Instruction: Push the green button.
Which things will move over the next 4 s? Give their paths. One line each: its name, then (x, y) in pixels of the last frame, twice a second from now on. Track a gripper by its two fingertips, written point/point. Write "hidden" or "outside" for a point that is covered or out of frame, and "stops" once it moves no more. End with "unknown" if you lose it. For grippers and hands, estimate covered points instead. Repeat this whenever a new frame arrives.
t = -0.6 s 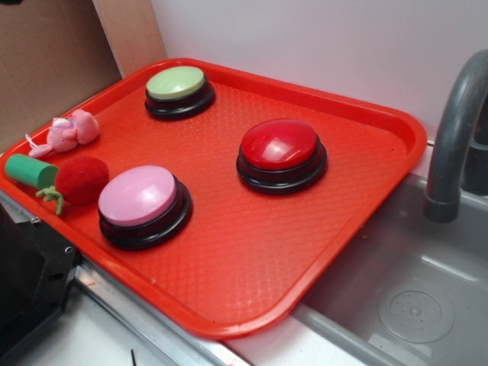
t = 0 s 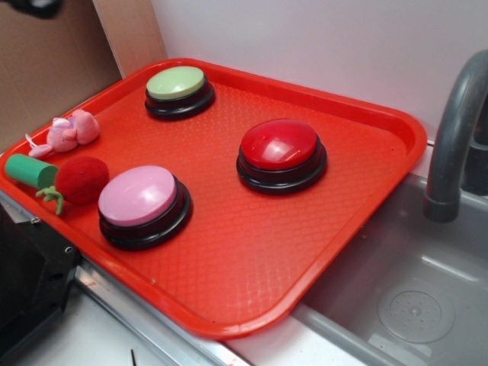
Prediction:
robot's right gripper: (10, 5)/(52, 17) (111, 26)/(156, 35) (163, 60)/(199, 73) (157, 74)/(191, 88) (150, 70)/(183, 84) (141, 47)/(176, 58) (132, 24)/(168, 36) (120, 0)/(161, 14) (118, 0)/(157, 11)

